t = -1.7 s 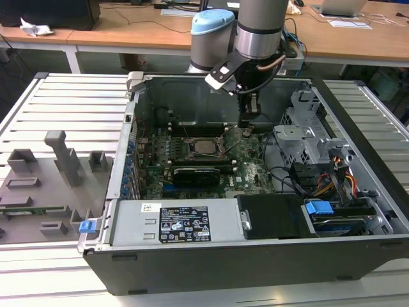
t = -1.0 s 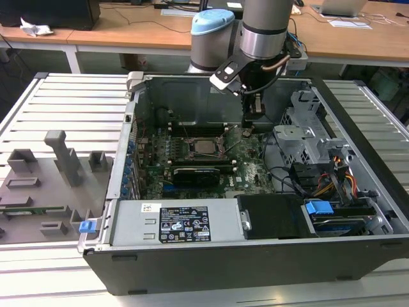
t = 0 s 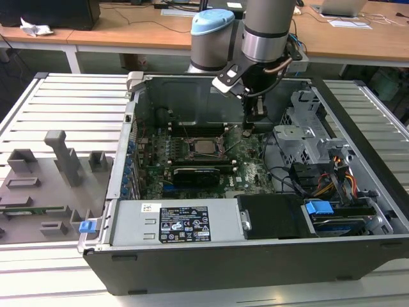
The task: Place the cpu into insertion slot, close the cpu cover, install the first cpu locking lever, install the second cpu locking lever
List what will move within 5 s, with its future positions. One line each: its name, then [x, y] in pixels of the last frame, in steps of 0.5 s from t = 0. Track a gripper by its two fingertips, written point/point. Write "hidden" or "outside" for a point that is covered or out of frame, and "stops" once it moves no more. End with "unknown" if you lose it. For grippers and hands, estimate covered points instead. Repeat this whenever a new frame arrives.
first metal cpu locking lever: [232, 146] [232, 146] [231, 145] [229, 144] [228, 143] [227, 143] [226, 142] [225, 142] [224, 141] [223, 141] [220, 143]
gripper: [248, 130]/[248, 129] [247, 133]/[247, 132] [243, 133]/[242, 133] [240, 133]/[240, 133] [239, 133]/[238, 133] [237, 133]/[237, 133] [236, 133]/[236, 133] [234, 133]/[234, 133] [232, 133]/[232, 133] stops

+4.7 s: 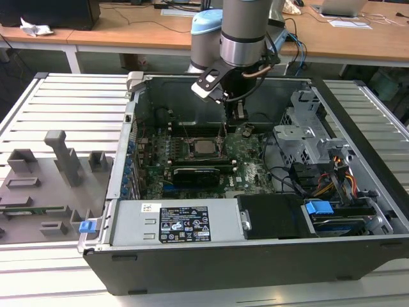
first metal cpu locking lever: [223, 141] [218, 144] [214, 148] [209, 151] [206, 153] stops
gripper: [231, 133]/[230, 133] [229, 133]/[229, 133] [226, 133]/[226, 133] [223, 135]/[223, 135] [217, 137]/[217, 137] [212, 137]/[212, 137] [209, 137]/[209, 137] [207, 137]/[207, 137] stops

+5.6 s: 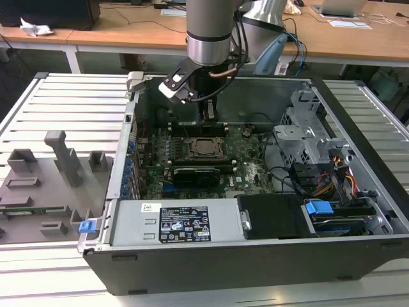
gripper: [206, 134]/[206, 134] [206, 130]/[206, 130] [207, 127]/[207, 127] stops

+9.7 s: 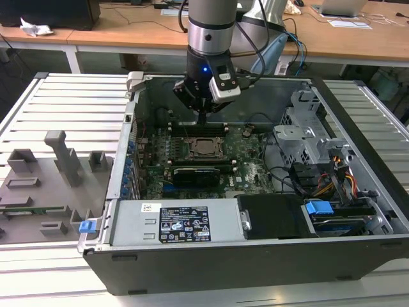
gripper: [202, 125]/[202, 125] [202, 125]/[202, 125] [202, 125]/[201, 125] [201, 125]/[201, 125] [199, 126]/[199, 126] [197, 126]/[197, 126] [196, 126]/[195, 126] [194, 126]/[194, 126] [190, 126]/[190, 126] [184, 126]/[184, 126] [178, 127]/[178, 127]

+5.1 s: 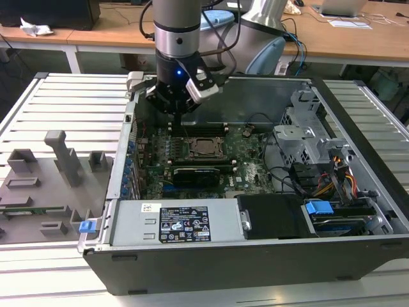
second metal cpu locking lever: [184, 128] [184, 128] [184, 128] [184, 128] [184, 128] [184, 128] [185, 128] [188, 128] [192, 129] [196, 130] [200, 131]
gripper: [178, 127]/[178, 128] [176, 128]/[176, 128] [176, 126]/[175, 126] [176, 125]/[175, 125] [176, 124]/[176, 124] [177, 124]/[177, 124] [179, 124]/[179, 124] [181, 124]/[181, 124] [186, 124]/[185, 124] [188, 124]/[188, 124] [190, 124]/[190, 124]

